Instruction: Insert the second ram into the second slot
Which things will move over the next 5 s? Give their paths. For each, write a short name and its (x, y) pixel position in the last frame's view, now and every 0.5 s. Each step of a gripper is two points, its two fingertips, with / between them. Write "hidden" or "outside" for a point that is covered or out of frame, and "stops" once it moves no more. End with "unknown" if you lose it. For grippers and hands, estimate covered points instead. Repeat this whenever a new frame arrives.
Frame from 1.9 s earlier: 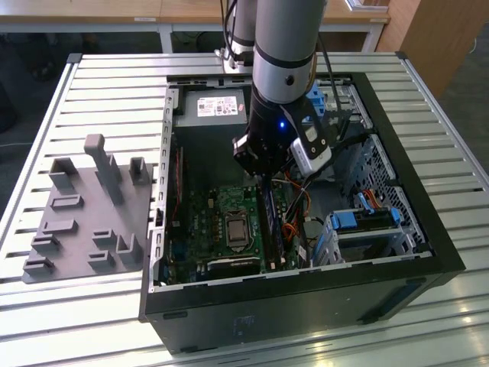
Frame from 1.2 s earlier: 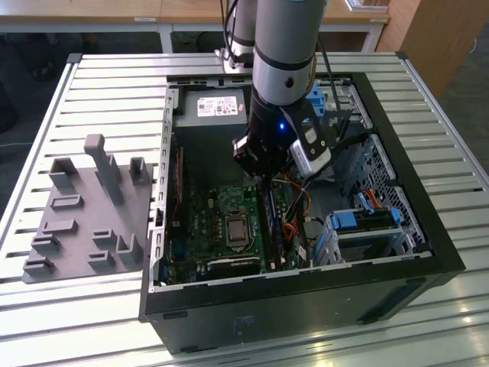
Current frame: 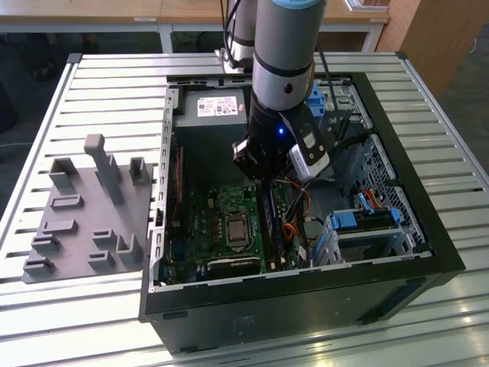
black robot gripper: (263, 196)/(268, 196) (263, 197)/(268, 197) (263, 199)/(268, 199) (264, 202)/(269, 202) (264, 203)/(270, 203) (265, 205)/(270, 205) (265, 207)/(271, 207) (266, 208)/(271, 208) (267, 210)/(272, 210) stops

